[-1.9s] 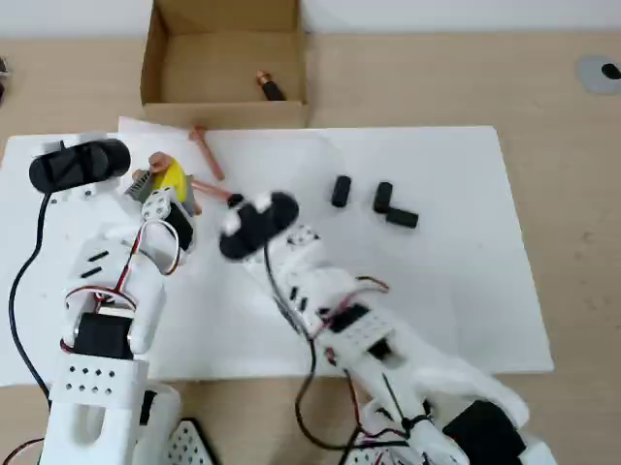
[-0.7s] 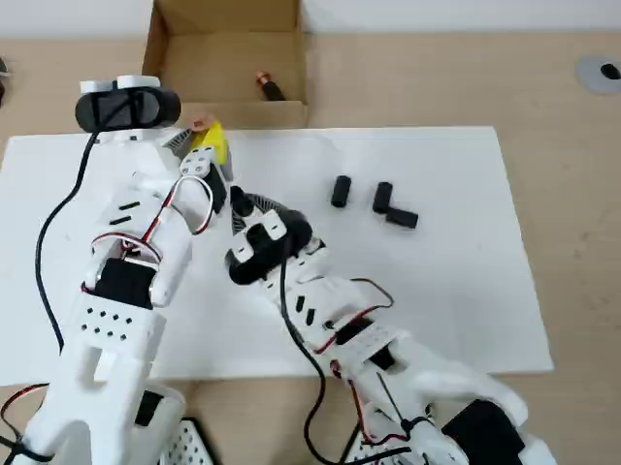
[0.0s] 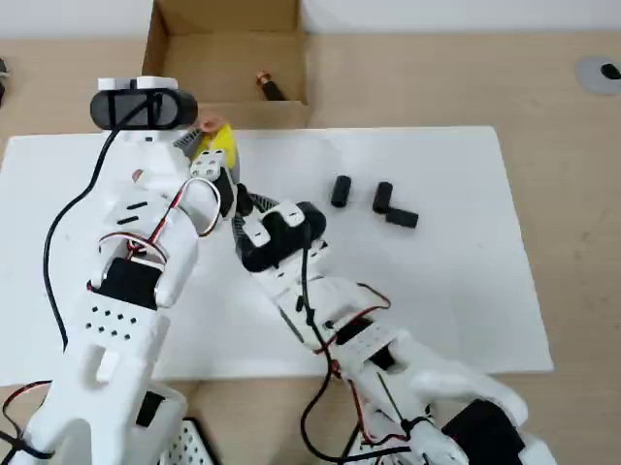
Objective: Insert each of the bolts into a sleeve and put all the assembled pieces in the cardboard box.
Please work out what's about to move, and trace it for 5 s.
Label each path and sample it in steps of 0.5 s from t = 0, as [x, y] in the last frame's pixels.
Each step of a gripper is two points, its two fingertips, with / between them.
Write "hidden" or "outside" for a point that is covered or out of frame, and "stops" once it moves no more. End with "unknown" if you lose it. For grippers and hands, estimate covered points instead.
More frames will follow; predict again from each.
copper bolt: [213, 131] [216, 128] [222, 126] [225, 125] [226, 124] [226, 124] [223, 127] [220, 129] [221, 130] [216, 140] [200, 155]
left gripper: [203, 130]/[225, 125] [206, 128]/[228, 123] [212, 124]/[236, 121] [215, 124]/[238, 121] [216, 124]/[237, 122] [216, 125]/[236, 123] [212, 128]/[234, 125] [210, 131]/[232, 127] [212, 134]/[233, 130] [207, 143]/[228, 138] [191, 156]/[212, 151]

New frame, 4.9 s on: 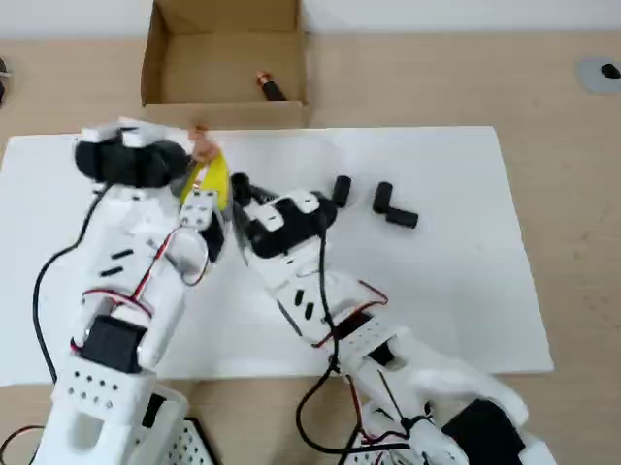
copper bolt: [206, 156] [179, 153] [187, 160] [190, 163] [197, 168] [200, 170] [202, 169] [203, 169] [195, 165] [185, 157] [192, 154]
black sleeve: [241, 189] [240, 188] [240, 188] [239, 188] [239, 188] [239, 188] [239, 188] [240, 188] [233, 201] [228, 208] [229, 208]
left gripper: [197, 158]/[217, 152] [166, 146]/[192, 144] [175, 157]/[201, 150] [179, 160]/[205, 152] [186, 165]/[211, 158] [190, 166]/[214, 161] [191, 165]/[216, 160] [192, 163]/[217, 159] [183, 161]/[209, 154] [173, 155]/[200, 146] [180, 154]/[205, 145]
right gripper: [233, 198]/[251, 187] [231, 197]/[249, 186] [231, 197]/[249, 186] [231, 197]/[249, 186] [230, 198]/[248, 185] [230, 198]/[249, 186] [230, 198]/[249, 186] [231, 198]/[249, 186] [225, 212]/[242, 196] [220, 217]/[237, 199] [220, 217]/[237, 199]

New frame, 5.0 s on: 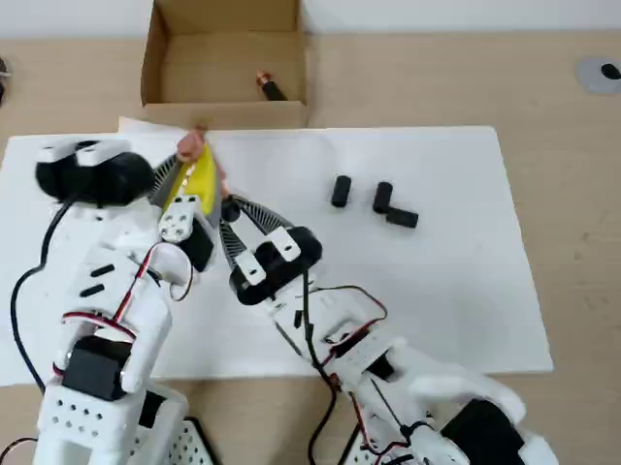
copper bolt: [192, 154] [188, 157] [194, 166] [208, 183] [221, 199] [229, 206] [247, 193] [259, 95] hidden [225, 15] hidden
black sleeve: [229, 208] [228, 207] [228, 210] [230, 210] [231, 210] [233, 211] [250, 199] hidden hidden hidden hidden
left gripper: [180, 154]/[205, 145] [177, 156]/[202, 149] [183, 164]/[208, 158] [198, 183]/[220, 177] [211, 202]/[234, 195] [219, 219]/[254, 210] [164, 200]/[200, 187] [114, 204]/[143, 182] [133, 217]/[162, 199] [143, 228]/[173, 214] [144, 235]/[174, 221]
right gripper: [220, 217]/[237, 199] [219, 216]/[237, 199] [220, 221]/[238, 203] [221, 220]/[239, 204] [223, 220]/[241, 204] [225, 219]/[243, 202] [243, 204]/[259, 190] [255, 108]/[272, 98] [232, 34]/[248, 24] [223, 31]/[240, 21] [231, 45]/[259, 32]

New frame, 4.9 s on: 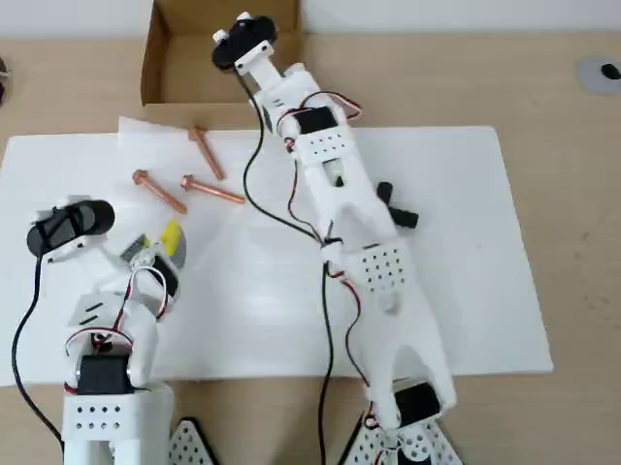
left gripper: [145, 233]/[174, 220] [143, 239]/[173, 224] [135, 230]/[162, 221] [123, 213]/[144, 214] [127, 206]/[146, 212] [140, 206]/[160, 214] [146, 208]/[166, 216] [138, 211]/[159, 222] [138, 213]/[160, 224] [144, 214]/[166, 225] [146, 216]/[167, 227]
right gripper: [228, 47]/[246, 37] [243, 36]/[310, 13] [269, 89]/[347, 63] [304, 185]/[366, 162] [321, 217]/[374, 198] [326, 206]/[376, 191] [330, 198]/[376, 188] [335, 194]/[380, 191] [324, 189]/[369, 184] [327, 192]/[373, 191] [319, 196]/[364, 192]

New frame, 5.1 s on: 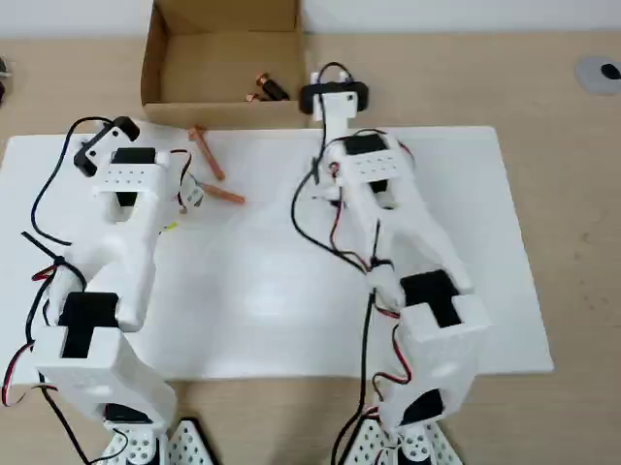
copper bolt: [159, 191] [159, 191] [159, 191] [159, 191] [159, 191] [159, 191] [159, 191] [159, 191] [157, 195] [155, 198] [160, 204]
black sleeve: [341, 191] [338, 191] [332, 191] [330, 191] [326, 192] [323, 193] hidden hidden hidden hidden hidden
left gripper: [146, 216]/[167, 228] [146, 216]/[167, 228] [146, 216]/[167, 228] [146, 216]/[167, 228] [130, 209]/[149, 223] [115, 201]/[131, 219] [127, 193]/[131, 216] [134, 179]/[122, 207] [139, 178]/[124, 203] [145, 183]/[133, 201] [152, 190]/[141, 204]
right gripper: [316, 197]/[362, 192] [315, 196]/[350, 191] [314, 199]/[342, 192] [318, 196]/[340, 191] [315, 197]/[336, 192] [311, 199]/[333, 193] [319, 196]/[339, 191] [316, 196]/[336, 191] stops

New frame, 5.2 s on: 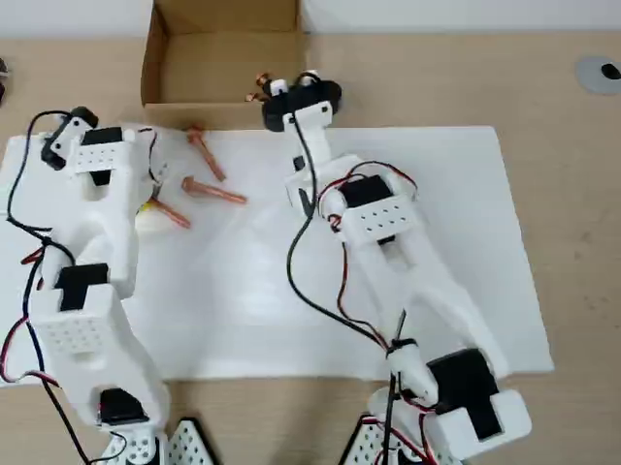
copper bolt: [163, 208] [182, 199] [177, 168] [187, 143] [216, 149] [215, 148] [214, 147] [216, 151] [220, 158] [223, 166] [233, 185]
black sleeve: hidden hidden hidden [265, 183] [260, 200] [254, 209] [249, 217] [247, 222] stops
left gripper: [155, 193]/[145, 206] [176, 176]/[168, 188] [165, 150]/[181, 143] [179, 140]/[199, 136] [207, 147]/[230, 146] [206, 147]/[228, 144] [205, 146]/[227, 142] [207, 151]/[229, 146] [210, 158]/[232, 154] [213, 166]/[235, 162] [222, 187]/[244, 184]
right gripper: [312, 196]/[333, 188] [301, 158]/[319, 149] [273, 172]/[291, 160] [256, 192]/[276, 180] [251, 208]/[271, 200] [246, 218]/[265, 208] [241, 228]/[260, 216] [239, 232]/[257, 220] stops

